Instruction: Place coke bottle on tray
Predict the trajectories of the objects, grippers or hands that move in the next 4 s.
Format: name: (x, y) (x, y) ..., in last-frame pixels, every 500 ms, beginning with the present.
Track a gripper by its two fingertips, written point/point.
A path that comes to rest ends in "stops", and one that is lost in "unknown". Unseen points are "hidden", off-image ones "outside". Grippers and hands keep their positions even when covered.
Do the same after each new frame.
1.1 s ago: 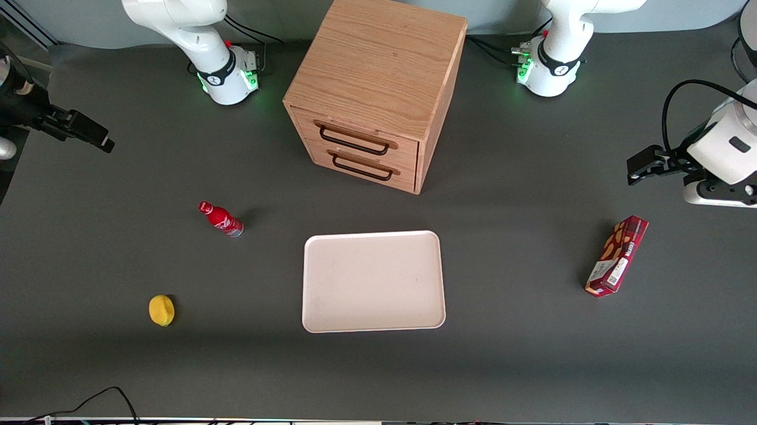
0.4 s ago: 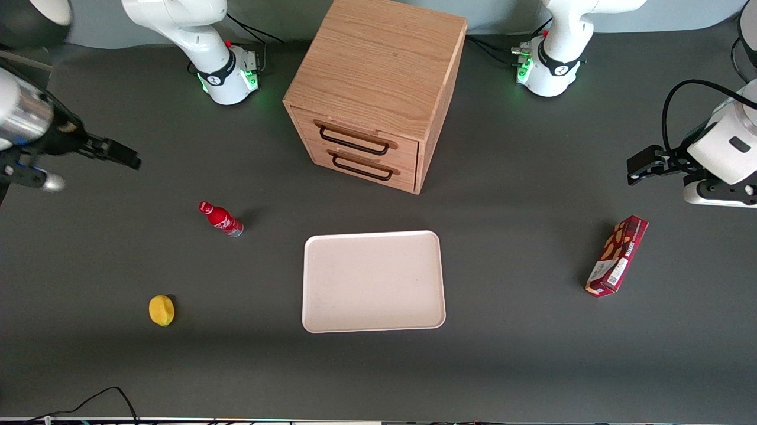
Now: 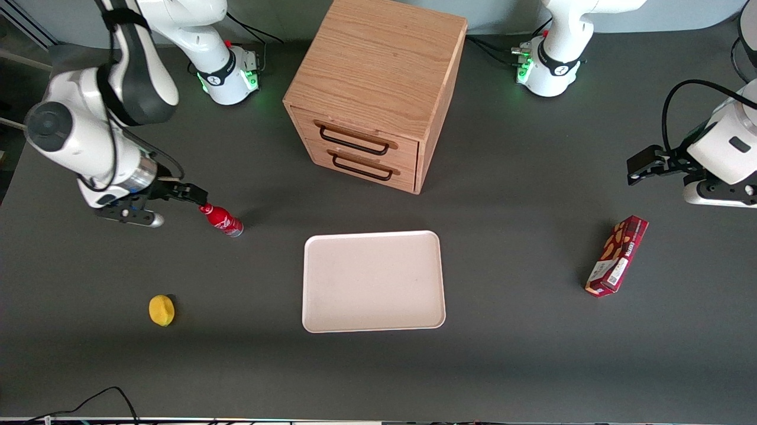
red coke bottle: (222, 220) (222, 220) (219, 216) (206, 212) (208, 226) (298, 289) (311, 299) (317, 305) (317, 305)
gripper: (169, 197)/(203, 203) (193, 209)/(222, 212) (208, 210)/(218, 211) (164, 192)/(176, 194) (185, 220)/(199, 224) (281, 282)/(291, 288) (303, 294)/(313, 301) (262, 268)/(294, 289) (129, 160)/(176, 173)

